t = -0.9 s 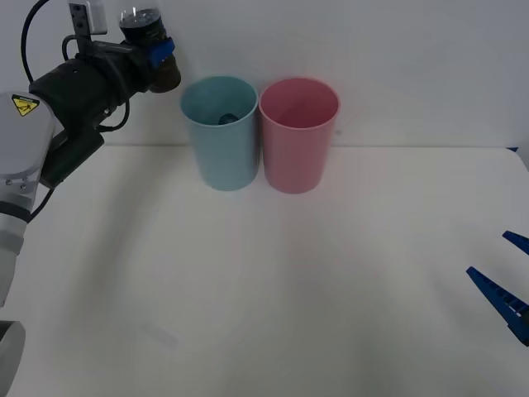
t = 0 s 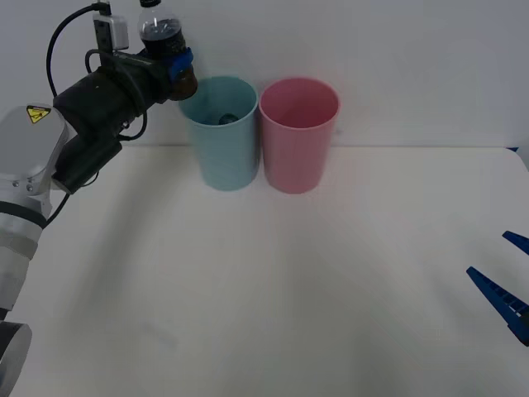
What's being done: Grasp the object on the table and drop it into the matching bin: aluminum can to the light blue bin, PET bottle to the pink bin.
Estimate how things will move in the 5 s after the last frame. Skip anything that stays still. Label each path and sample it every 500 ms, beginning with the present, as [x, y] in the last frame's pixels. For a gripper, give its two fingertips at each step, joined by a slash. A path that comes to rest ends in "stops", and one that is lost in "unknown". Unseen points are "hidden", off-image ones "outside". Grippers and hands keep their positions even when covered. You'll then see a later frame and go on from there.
PET bottle with dark drink: [168, 50] [203, 46] [239, 44] [274, 48] [300, 47] [310, 44] [309, 65] [301, 142] [299, 147] stops
left gripper: [151, 46]/[190, 50] [187, 41]/[226, 46] [223, 38]/[262, 43] [258, 41]/[297, 48] [284, 40]/[322, 47] [293, 36]/[331, 44] [294, 35]/[336, 44] [294, 31]/[348, 43] [280, 22]/[333, 33] [227, 28]/[276, 38] [136, 55]/[179, 68]

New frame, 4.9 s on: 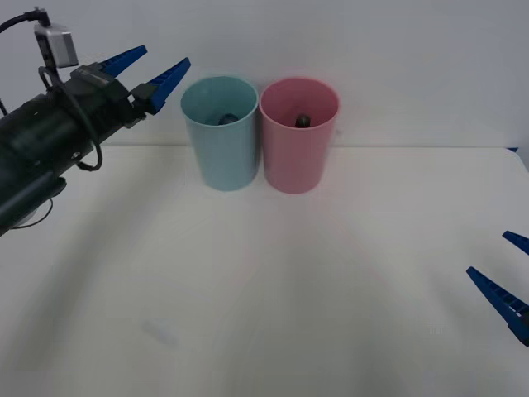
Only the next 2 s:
left gripper: [145, 47]/[188, 59] [76, 110]/[119, 132] [6, 173]/[50, 206] [5, 219]/[52, 255] [4, 233]/[53, 269]

